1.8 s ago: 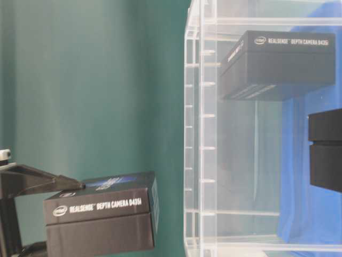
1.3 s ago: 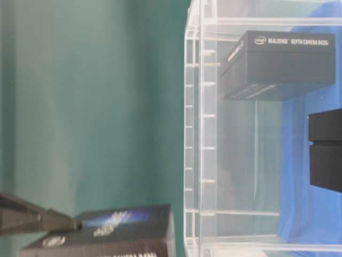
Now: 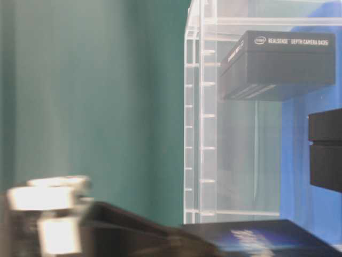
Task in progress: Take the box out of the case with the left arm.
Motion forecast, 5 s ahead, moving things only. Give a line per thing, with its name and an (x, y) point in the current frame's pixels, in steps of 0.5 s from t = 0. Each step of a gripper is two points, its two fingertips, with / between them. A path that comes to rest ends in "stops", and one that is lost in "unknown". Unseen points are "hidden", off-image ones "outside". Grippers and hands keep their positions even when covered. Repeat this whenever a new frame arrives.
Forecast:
black RealSense camera box: (265, 249) (319, 248) (328, 248) (327, 248) stops
robot's left gripper: outside/(205, 246) outside outside outside outside outside/(194, 253) outside outside outside outside outside

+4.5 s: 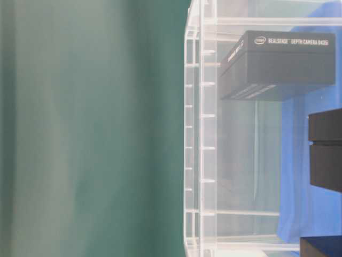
robot's left gripper: outside outside outside outside outside (152, 229)/(138, 164) (169, 156)/(155, 92) (187, 108)/(174, 45) (185, 96)/(172, 32) (186, 95)/(173, 30) (188, 100)/(176, 34)

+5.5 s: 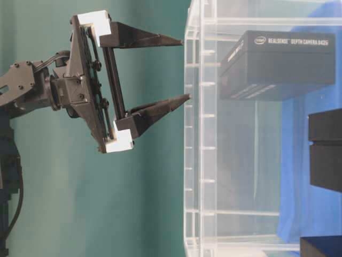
black RealSense camera box: (278, 65) (278, 65) (278, 65) (278, 65) (278, 65) (278, 65) (278, 65) (278, 66) (278, 69) (276, 69) (225, 68)
robot's left gripper: (188, 102)/(177, 37) (190, 101)/(179, 35) (191, 99)/(179, 34) (203, 103)/(194, 37) (223, 104)/(213, 40) (230, 103)/(220, 39) (244, 103)/(235, 40) (253, 107)/(244, 45) (252, 97)/(245, 52) (252, 97)/(245, 51) (199, 99)/(191, 52)

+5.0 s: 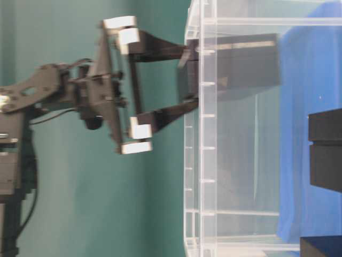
black RealSense camera box: (229, 68) (159, 65) (127, 66) (114, 66) (114, 66) (114, 66) (114, 66) (106, 51) (85, 26) (86, 19) (163, 24)
robot's left gripper: (203, 99)/(195, 52) (144, 98)/(134, 51) (107, 98)/(95, 51) (107, 101)/(95, 53) (107, 101)/(96, 54) (107, 101)/(96, 54) (107, 101)/(95, 54) (103, 92)/(89, 40) (79, 71)/outside (67, 67)/outside (152, 63)/outside

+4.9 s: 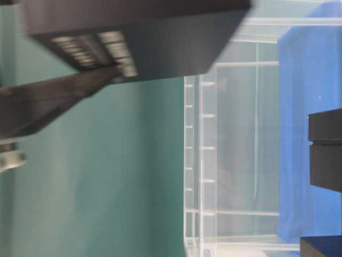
black RealSense camera box: (135, 21) (294, 35) (316, 45) (319, 39) (324, 36) (330, 37) stops
robot's left gripper: (122, 68)/outside (275, 81)/outside outside/(322, 2) outside outside outside (231, 56)/outside (212, 60)/outside (202, 155)/(175, 38) outside outside

